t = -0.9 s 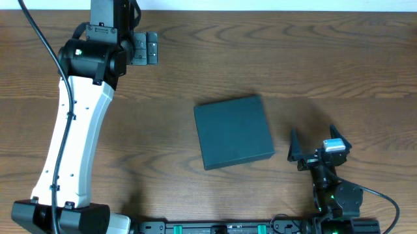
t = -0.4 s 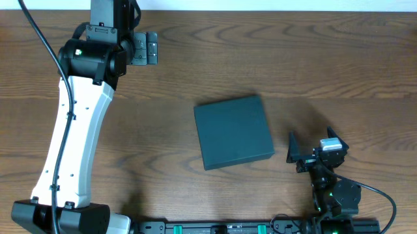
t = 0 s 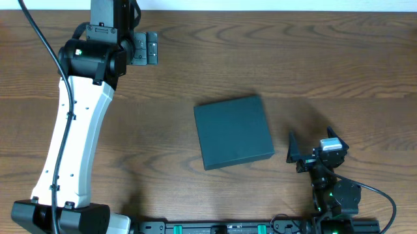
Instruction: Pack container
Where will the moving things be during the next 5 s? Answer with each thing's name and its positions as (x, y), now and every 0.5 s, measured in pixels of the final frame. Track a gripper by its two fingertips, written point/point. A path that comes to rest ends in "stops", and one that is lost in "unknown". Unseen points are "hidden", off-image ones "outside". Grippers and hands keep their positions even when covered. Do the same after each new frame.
robot's left gripper: (111, 38)/(150, 42) outside (8, 81)/(71, 71) (63, 120)/(100, 108) (83, 131)/(112, 118) (86, 134)/(114, 123) (90, 136)/(120, 125) (95, 133)/(129, 128) stops

